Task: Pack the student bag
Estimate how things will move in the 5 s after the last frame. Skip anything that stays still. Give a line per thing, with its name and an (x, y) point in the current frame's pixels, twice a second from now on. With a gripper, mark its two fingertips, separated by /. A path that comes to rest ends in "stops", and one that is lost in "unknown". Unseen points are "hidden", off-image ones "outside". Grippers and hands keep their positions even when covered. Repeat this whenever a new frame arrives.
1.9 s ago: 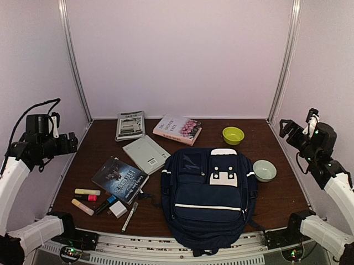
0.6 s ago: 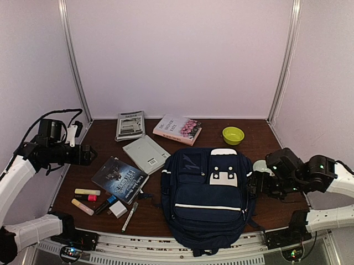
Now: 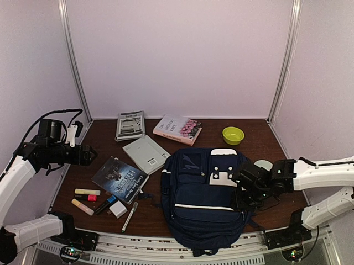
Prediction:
navy blue backpack: (209, 198) (205, 193) (201, 189) (199, 186) (199, 186) (199, 186) (199, 185) (198, 181) (197, 178) (193, 172) (191, 169)
grey notebook with barcode: (147, 154) (144, 154) (141, 154) (139, 154) (139, 154) (139, 154) (139, 154) (139, 154) (138, 154) stops
black-and-white magazine: (131, 126) (127, 126) (123, 126) (120, 126) stops
robot's left gripper: (81, 153)/(97, 155) (85, 154)/(101, 156) (105, 158)/(119, 167) (133, 161)/(147, 175) (206, 155)/(221, 171) (225, 185)/(234, 204) (219, 188)/(227, 202) (220, 195)/(220, 196) (218, 176)/(219, 177) (204, 159)/(205, 160) (202, 153)/(203, 154)
robot's right gripper: (230, 206)/(241, 206) (232, 200)/(233, 200) (228, 181)/(229, 181) (226, 173)/(236, 172) (258, 160)/(273, 165) (271, 155)/(287, 162) (274, 156)/(290, 163) (276, 156)/(291, 162) (278, 158)/(290, 165) (268, 165)/(276, 170) (239, 179)/(245, 177)

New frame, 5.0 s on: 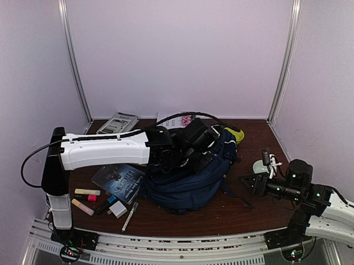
robot's left gripper: (202, 153)/(203, 154) (203, 155)/(204, 156) (203, 153)/(204, 154) (203, 154)/(204, 155) (204, 155)/(205, 156) (203, 151)/(204, 152) (207, 153)/(208, 154) (205, 155)/(207, 156) (202, 146)/(203, 147) (202, 144)/(203, 145) (204, 149)/(206, 150)
robot's right gripper: (239, 179)/(245, 177) (230, 177)/(238, 172) (226, 185)/(232, 179) (221, 187)/(227, 181) (221, 183)/(221, 182) (219, 186)/(219, 186) (205, 199)/(205, 198) (190, 203)/(193, 200) (218, 191)/(228, 185) (221, 176)/(224, 179) (212, 172)/(214, 177)

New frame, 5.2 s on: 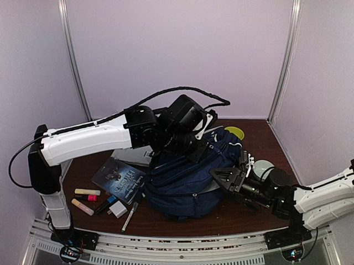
navy blue backpack: (192, 167) (190, 170) (187, 174) (187, 174) (187, 174) (187, 174) (187, 174) (187, 174) (189, 174) (190, 175) (192, 176)
robot's left gripper: (205, 149)/(206, 150) (187, 137)/(207, 148) (157, 167)/(175, 179) (177, 188)/(190, 192) (169, 191)/(184, 194) (161, 187)/(176, 189) (170, 191)/(183, 194) (177, 191)/(178, 192) (182, 189)/(182, 189) (183, 182)/(183, 182) (169, 183)/(170, 183)
robot's right gripper: (211, 170)/(211, 174) (210, 172)/(210, 172) (199, 165)/(200, 165) (188, 168)/(188, 168) (184, 165)/(185, 165) (184, 162)/(184, 162) (183, 166)/(184, 166) (185, 166)/(186, 166) (190, 164)/(190, 164) (199, 168)/(199, 168) (205, 172)/(206, 172)

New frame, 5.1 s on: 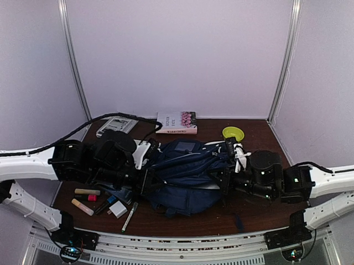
navy blue backpack: (192, 177) (196, 181) (200, 183) (203, 184) (203, 187) (204, 191) (204, 196) stops
robot's left gripper: (162, 183)/(163, 183) (152, 189)/(153, 189) (174, 188)/(174, 188) (179, 188)/(179, 188) (168, 183)/(169, 183) (155, 186)/(156, 186) (159, 182)/(159, 183) (155, 177)/(161, 180) (145, 168)/(159, 187) (182, 172)/(189, 196) (191, 179)/(195, 205)
robot's right gripper: (209, 172)/(209, 172) (220, 171)/(220, 171) (195, 191)/(206, 193) (196, 186)/(198, 187) (200, 184)/(200, 184) (212, 176)/(213, 176) (214, 176)/(215, 176) (219, 174)/(219, 175) (214, 180)/(214, 181) (213, 182)/(213, 182) (219, 175)/(219, 176)

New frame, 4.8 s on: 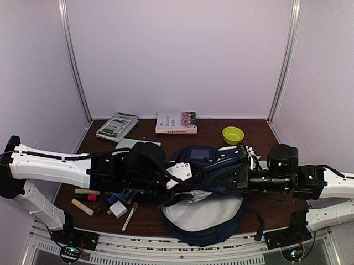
navy blue backpack: (205, 195) (206, 195) (207, 194) (217, 194) (211, 195) (211, 195) (208, 194) (201, 184) (201, 184) (201, 184) (204, 184)
robot's left gripper: (188, 178)/(192, 198) (189, 183)/(192, 208) (196, 189)/(197, 192) (199, 175)/(199, 177) (190, 167)/(190, 168) (189, 168)/(190, 169) (186, 169)/(187, 170) (123, 151)/(144, 168) (75, 162)/(96, 162) (79, 174)/(96, 166) (88, 184)/(100, 176)
robot's right gripper: (216, 179)/(217, 180) (219, 176)/(219, 176) (220, 177)/(220, 177) (236, 180)/(246, 174) (257, 172)/(259, 153) (226, 186)/(235, 161) (222, 170)/(223, 167) (211, 165)/(212, 163) (209, 166)/(211, 165) (175, 159)/(177, 157) (132, 171)/(141, 169)

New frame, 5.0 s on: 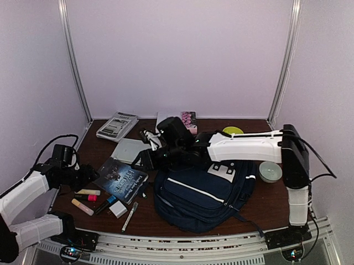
dark blue Wuthering Heights book: (119, 179) (119, 179) (122, 178) (121, 178) (117, 175) (115, 161) (112, 126) (107, 132) (108, 135) (113, 150) (114, 156)
robot's left gripper: (87, 183)/(99, 175) (96, 186)/(106, 179) (100, 184)/(109, 178) (101, 181)/(110, 175) (100, 180)/(109, 174) (84, 159)/(98, 151) (85, 143)/(92, 136) (96, 130)/(94, 127) (97, 130)/(96, 129) (103, 146)/(103, 144) (105, 152)/(105, 150)
robot's right gripper: (132, 167)/(140, 165) (133, 176)/(144, 175) (136, 166)/(148, 167) (132, 175)/(142, 178) (129, 174)/(131, 176) (128, 162)/(131, 164) (130, 126)/(132, 128) (126, 134)/(127, 137) (134, 133)/(142, 137) (195, 156)/(210, 148) (200, 205)/(207, 189)

